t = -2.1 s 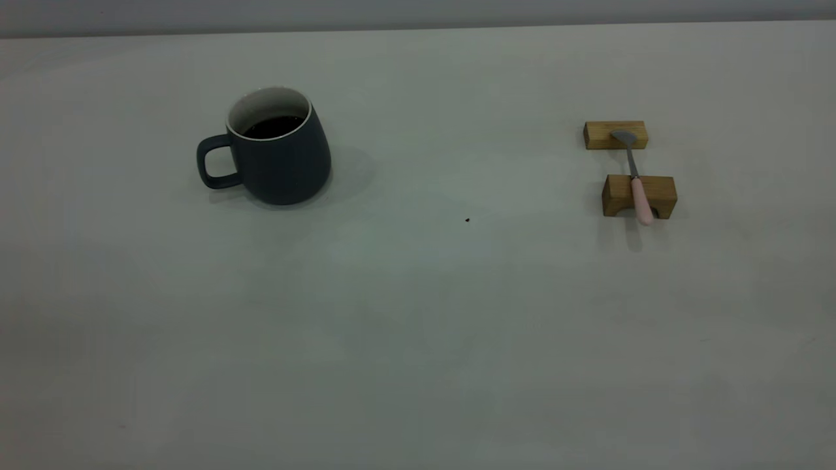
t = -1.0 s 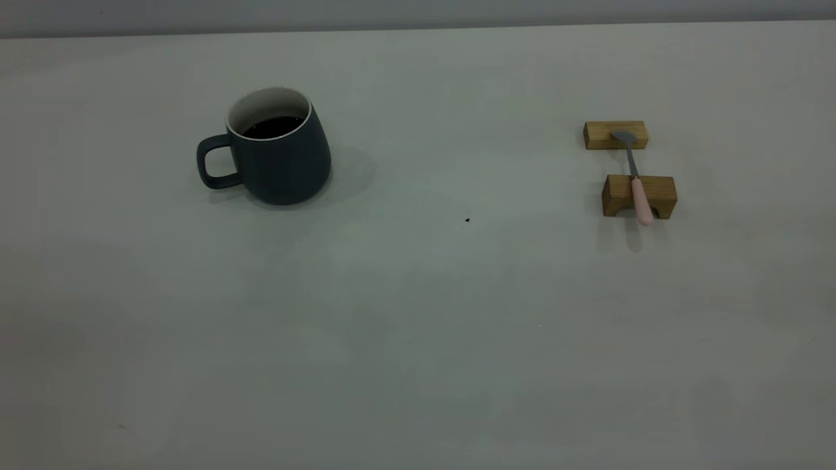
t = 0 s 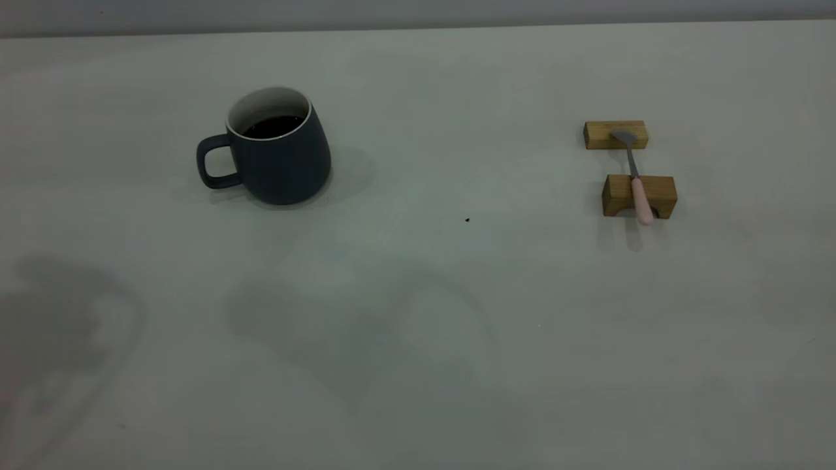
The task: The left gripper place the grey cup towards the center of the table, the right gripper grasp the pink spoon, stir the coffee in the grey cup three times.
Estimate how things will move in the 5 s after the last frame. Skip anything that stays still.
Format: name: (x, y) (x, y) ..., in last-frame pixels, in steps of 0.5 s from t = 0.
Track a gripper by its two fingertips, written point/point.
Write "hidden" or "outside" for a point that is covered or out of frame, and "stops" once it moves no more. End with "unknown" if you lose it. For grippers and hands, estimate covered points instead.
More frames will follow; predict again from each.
grey cup: (272, 148) (272, 148) (272, 148) (277, 148) (336, 143) (401, 136) (410, 137) stops
robot's left gripper: outside (68, 81)/(100, 121) (171, 109)/(180, 148) (216, 137)/(214, 177) (282, 142)/(278, 184) (367, 143)/(366, 189) (392, 153)/(390, 200) (365, 111)/(364, 157) outside outside outside

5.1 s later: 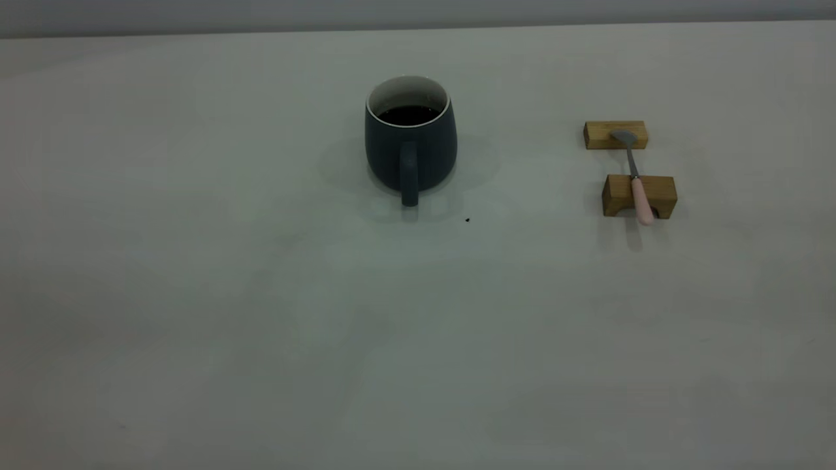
robot's right gripper: outside outside outside outside (717, 51)/(778, 60) (630, 131)/(691, 137) (615, 203)/(671, 206) (609, 217)/(663, 220) (617, 221)/(664, 222) (648, 214)/(659, 213) (527, 91)/(537, 98)

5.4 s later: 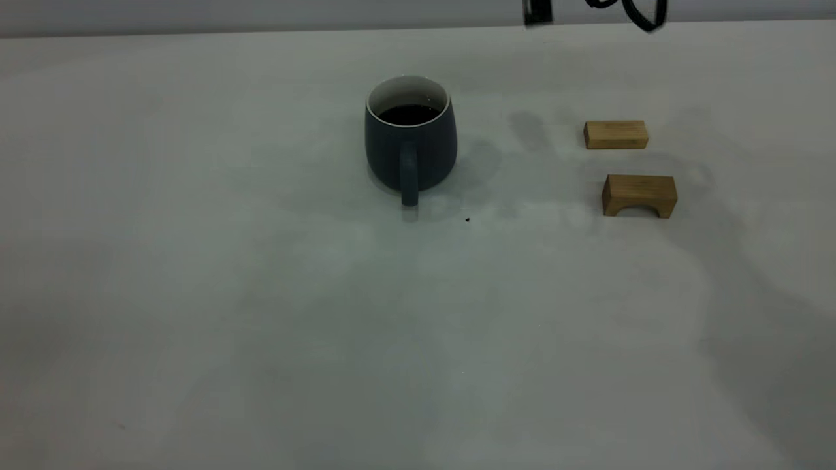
pink-handled spoon: hidden (426, 26) (420, 54) (416, 75) (414, 78) (417, 81) (420, 84) (424, 87) (410, 91) (404, 79) (425, 91)
robot's right gripper: outside outside outside (387, 53)/(385, 60) (373, 28)/(371, 36) (412, 35)/(411, 43) (351, 38)/(350, 46) (391, 31)/(391, 40) (391, 61)/(391, 69) (386, 35)/(384, 42) (401, 46)/(402, 54)

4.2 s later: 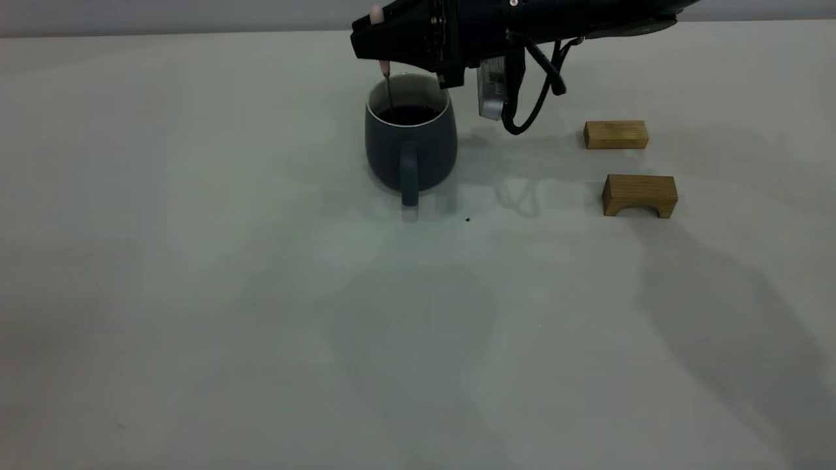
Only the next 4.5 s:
pink-handled spoon: (388, 81) (418, 78) (429, 101) (417, 107) (405, 113) (393, 119) stops
robot's right gripper: (364, 34)/(363, 42) (394, 28)/(393, 36) (405, 65)/(406, 74) (426, 45)/(454, 94) outside outside outside outside outside outside

